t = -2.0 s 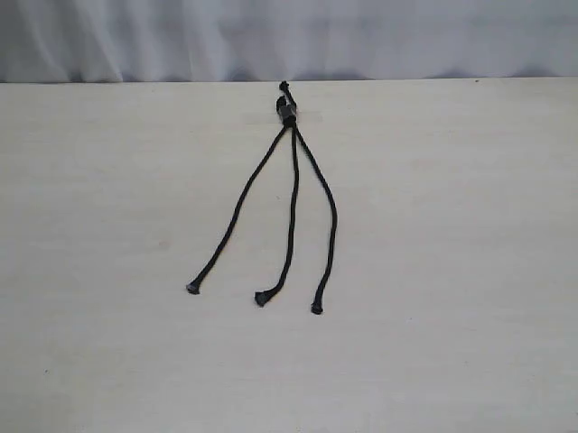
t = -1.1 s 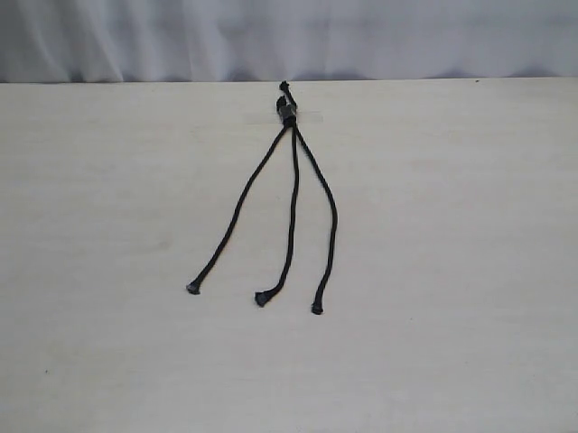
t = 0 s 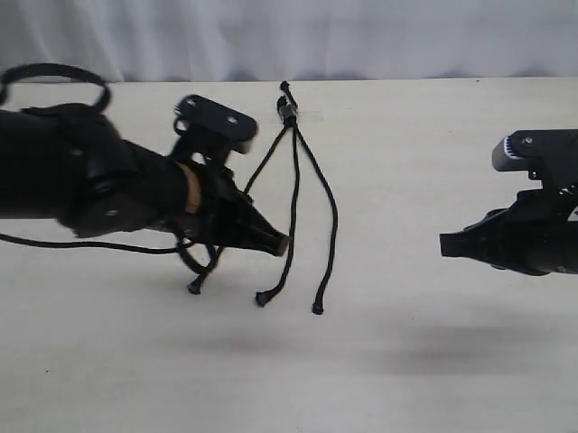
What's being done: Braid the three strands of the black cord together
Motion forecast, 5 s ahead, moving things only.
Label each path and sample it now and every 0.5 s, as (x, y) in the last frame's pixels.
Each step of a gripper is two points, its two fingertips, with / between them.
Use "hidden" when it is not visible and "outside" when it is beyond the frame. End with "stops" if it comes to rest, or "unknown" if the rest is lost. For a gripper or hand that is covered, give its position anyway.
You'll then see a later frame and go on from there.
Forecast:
black three-strand cord: (285, 200) (285, 200) (282, 196) (264, 187) (259, 188) (259, 190) (258, 191) (257, 191) (262, 191) (305, 184) (339, 185)
robot's left gripper: (246, 226)/(258, 232) (276, 264)/(305, 283) (294, 264)/(295, 265) (174, 178)/(175, 178) (154, 213)/(167, 218) (155, 145)/(158, 146) (113, 88)/(113, 89) (116, 95)/(116, 95) stops
robot's right gripper: (466, 239)/(469, 239) (463, 237)/(467, 237) (463, 237)/(467, 237) (463, 236)/(467, 235) (463, 233)/(467, 232) (413, 203)/(417, 203) (214, 253)/(247, 243) (204, 245)/(236, 237) (223, 249)/(242, 243) (311, 173)/(314, 171) (426, 206)/(430, 205)

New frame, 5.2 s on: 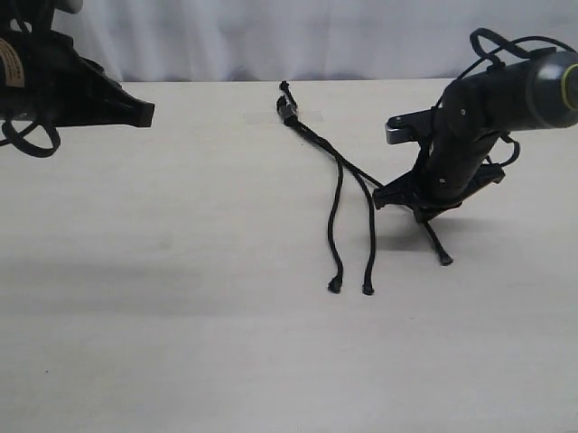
black three-strand cord: (349, 188) (349, 188) (350, 188) (350, 188) (343, 187) (336, 187) (326, 187) (310, 190) (294, 193) (287, 195) (286, 196)
robot's left gripper: (118, 96)/(118, 96) (175, 121)/(208, 133) (336, 220)/(364, 241) (373, 240)/(406, 262) (372, 253)/(403, 273) (375, 257)/(376, 258) (292, 201)/(293, 202) (233, 210)/(234, 211) (213, 212)/(214, 212) (203, 213)/(225, 228) (132, 80)/(132, 80)
robot's right gripper: (423, 220)/(427, 219) (435, 152)/(453, 148) (528, 102)/(532, 102) (539, 111)/(543, 111) (539, 110)/(543, 110) (539, 109)/(543, 110) (539, 108)/(544, 108) (539, 105)/(544, 105) (540, 105)/(544, 105) (540, 104)/(544, 105) (365, 158)/(369, 157)

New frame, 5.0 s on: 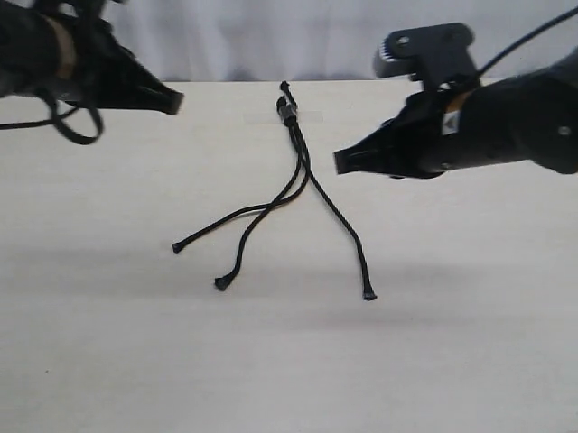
black three-strand cord: (286, 196) (286, 196) (287, 196) (290, 194) (299, 189) (303, 194) (297, 196) (290, 199) (286, 201) stops
robot's left gripper: (132, 80)/(132, 80) (71, 59)/(71, 59) stops
robot's right gripper: (365, 158)/(369, 157) (237, 232)/(267, 220) (223, 263)/(254, 253) (247, 263)/(251, 261) (340, 196)/(342, 194) (366, 215)/(368, 212) (300, 269)/(302, 266) (318, 236)/(320, 233) (339, 234)/(353, 223) (348, 131)/(365, 120) (445, 105)/(450, 103)

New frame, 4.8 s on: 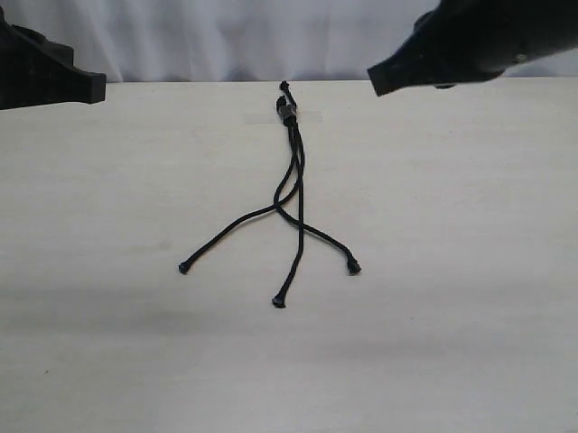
robot's left gripper: (71, 59)/(71, 59) (71, 59)/(71, 59) (71, 59)/(71, 59) (71, 59)/(71, 59) (71, 59)/(71, 59) outside outside outside outside outside outside
robot's right gripper: (396, 68)/(400, 66) (524, 186)/(529, 184) (576, 250)/outside outside stops

